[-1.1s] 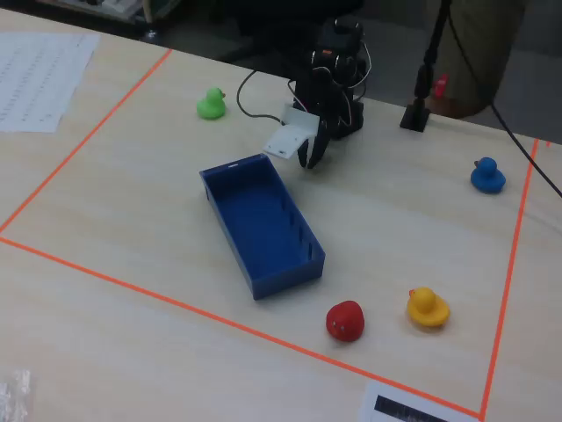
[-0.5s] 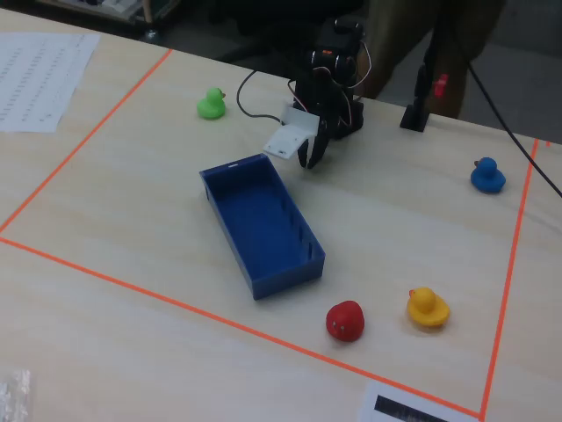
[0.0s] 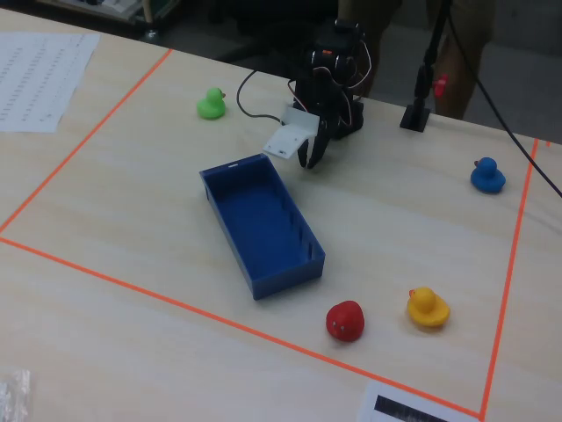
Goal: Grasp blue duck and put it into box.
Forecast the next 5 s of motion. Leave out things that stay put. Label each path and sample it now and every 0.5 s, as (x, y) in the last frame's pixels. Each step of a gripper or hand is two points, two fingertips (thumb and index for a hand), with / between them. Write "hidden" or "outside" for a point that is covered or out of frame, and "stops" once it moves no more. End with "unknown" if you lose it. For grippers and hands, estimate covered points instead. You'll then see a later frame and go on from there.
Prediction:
black robot gripper: (304, 166)/(310, 168) (304, 166)/(310, 168) (303, 166)/(309, 168) (313, 164)/(322, 166) (365, 156)/(387, 155) (417, 148)/(452, 144) (446, 142)/(485, 135) (464, 139)/(505, 130) (467, 148)/(508, 138) (469, 156)/(510, 147) (470, 164)/(511, 153)

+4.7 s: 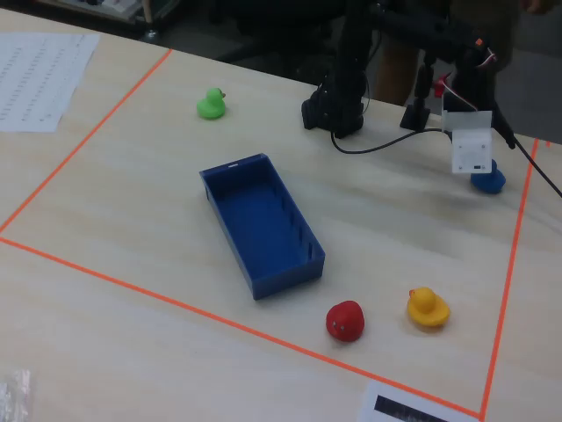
blue rubber duck: (488, 176) (488, 176) (488, 176) (476, 172) (387, 189) (308, 192) (297, 206) (287, 220) (275, 232) (270, 236) (270, 236)
black robot gripper: (472, 158)/(513, 149) (469, 167)/(510, 156) (468, 172)/(511, 162) (469, 174)/(484, 173) (377, 184)/(394, 188) (299, 186)/(315, 191) (287, 202)/(304, 208) (314, 192)/(327, 195) (346, 175)/(356, 174) (331, 171)/(338, 170) (307, 169)/(313, 171)
human hand on the left: outside outside outside outside outside outside outside outside (76, 6)/(82, 18) (69, 17)/(73, 29) (79, 21)/(81, 34)
human hand on the right: (524, 7)/(532, 11) outside (451, 5)/(458, 12) (426, 20)/(436, 32) (408, 36)/(417, 49) outside outside outside (249, 37)/(264, 47) (241, 22)/(253, 29) (235, 12)/(246, 18)

